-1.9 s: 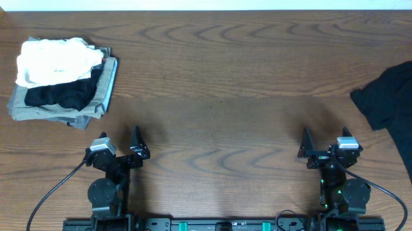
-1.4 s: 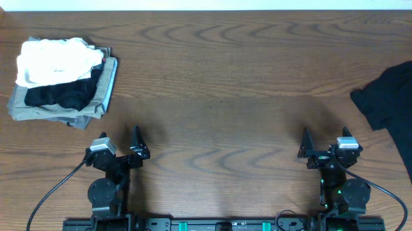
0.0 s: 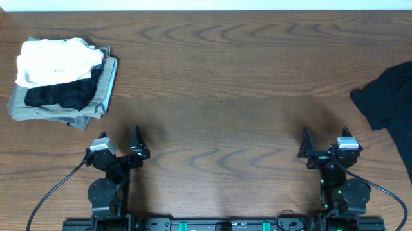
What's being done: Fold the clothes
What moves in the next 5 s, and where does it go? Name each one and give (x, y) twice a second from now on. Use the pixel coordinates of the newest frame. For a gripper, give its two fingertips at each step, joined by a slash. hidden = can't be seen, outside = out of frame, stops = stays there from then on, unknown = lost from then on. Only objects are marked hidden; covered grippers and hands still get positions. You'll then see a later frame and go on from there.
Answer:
black t-shirt: (394, 108) (394, 108) (394, 108) (394, 108) (394, 108) (394, 108) (394, 108) (394, 108) (392, 108) (388, 108) (365, 104)
robot's right gripper: (307, 127)/(342, 128) (302, 125)/(336, 121) (299, 132)/(333, 117) (342, 83)/(384, 90) (347, 58)/(385, 64) (365, 83)/(390, 88) (351, 92)/(374, 95) (349, 92)/(369, 95) (354, 92)/(366, 94) (356, 91)/(356, 91) (306, 65)/(306, 65)

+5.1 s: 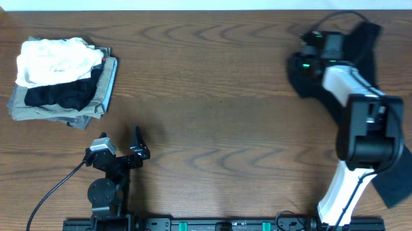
black t-shirt: (355, 101) (284, 88) (251, 97) (236, 102) (215, 111) stops
robot's left gripper: (107, 132)/(138, 127) (107, 132)/(138, 127) (107, 132)/(138, 127) (107, 133)/(138, 127) (107, 132)/(138, 127) (107, 133)/(138, 127) (107, 133)/(138, 127) (107, 133)/(138, 127) (110, 131)/(140, 126) (120, 129)/(150, 126) (127, 130)/(155, 124)
robot's right gripper: (290, 61)/(290, 61) (206, 73)/(206, 73) (169, 107)/(169, 107) (154, 116)/(154, 116) (142, 125)/(152, 120) (196, 95)/(214, 91) (276, 83)/(300, 86) (286, 95)/(315, 103) (304, 94)/(336, 107) (299, 93)/(332, 105) (299, 95)/(331, 107)

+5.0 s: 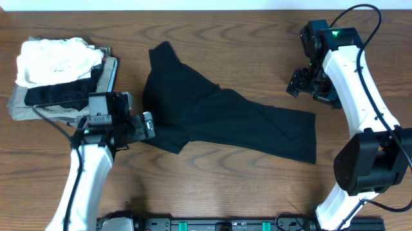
black t-shirt: (214, 111) (214, 111) (213, 111) (208, 113) (195, 123) (192, 122) stops
robot's left gripper: (127, 130)/(155, 124) (134, 135)/(160, 131) (150, 134)/(151, 134) (142, 128)/(143, 127) (137, 123)/(138, 123) (137, 74)/(138, 74) (145, 62)/(146, 62) (146, 67)/(147, 67) (147, 71)/(148, 71) stops
robot's right gripper: (299, 95)/(331, 107) (298, 94)/(331, 105) (298, 93)/(331, 105) (299, 94)/(331, 107) (307, 94)/(339, 111) (312, 92)/(346, 111) (306, 95)/(340, 112) (288, 133)/(320, 150) (271, 148)/(289, 159) (269, 154)/(288, 167) (270, 157)/(286, 167)

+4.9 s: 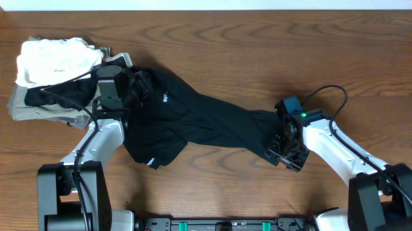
black t-shirt: (191, 119) (191, 119) (191, 119) (191, 119) (197, 119) (217, 117) (232, 93) (248, 69) (245, 33) (243, 83) (246, 85)
robot's left gripper: (148, 74)/(149, 74) (148, 75)/(149, 75) (148, 75)/(149, 75) (152, 75)/(152, 75) (151, 69)/(151, 69) (141, 81)/(141, 81) (136, 65)/(137, 66) outside (145, 37)/(146, 36) (152, 97)/(176, 91) (164, 118)/(191, 115)
robot's right gripper: (270, 156)/(286, 166) (269, 155)/(286, 165) (271, 155)/(287, 163) (279, 158)/(279, 158) (306, 130)/(306, 130) (341, 85)/(341, 85) (374, 52)/(374, 52) outside (361, 36)/(361, 36) (339, 71)/(362, 85) (337, 73)/(371, 91)

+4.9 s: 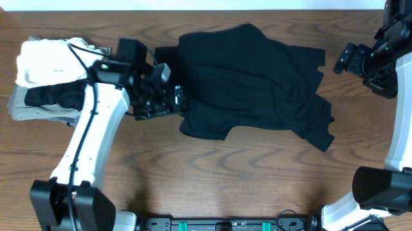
robot's left gripper: (162, 114)/(190, 111) (167, 122)/(191, 119) (172, 125)/(192, 122) (181, 125)/(196, 124) (185, 133)/(186, 133) (168, 139)/(169, 139) (166, 142)/(166, 142) (165, 141)/(166, 141) (166, 138)/(167, 138) stops
robot's right gripper: (338, 70)/(372, 89) (327, 90)/(359, 106) (317, 93)/(347, 107) (315, 93)/(344, 106) (316, 94)/(342, 105) (318, 85)/(333, 92) (310, 80)/(320, 85) (310, 79)/(310, 79) (322, 77)/(328, 81) (319, 74)/(327, 79) (320, 75)/(321, 75)

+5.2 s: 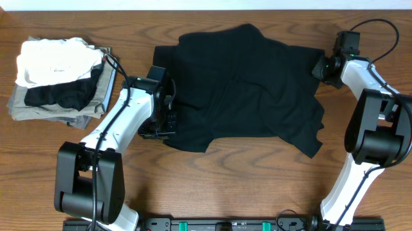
black t-shirt: (239, 90) (241, 89) (244, 89) (251, 89) stops
robot's left gripper: (166, 138)/(167, 138) (166, 138)/(167, 138) (166, 138)/(167, 138) (165, 142)/(166, 141) (160, 140)/(170, 140) (157, 120)/(175, 120) stops
robot's right gripper: (321, 74)/(321, 74) (333, 58)/(333, 58) (355, 39)/(355, 39) (379, 42)/(379, 42) (382, 35)/(396, 47) (367, 53)/(379, 62) (339, 97)/(350, 103) (320, 137)/(335, 147) (319, 145)/(337, 161) (321, 145)/(332, 155) (332, 155)/(332, 155)

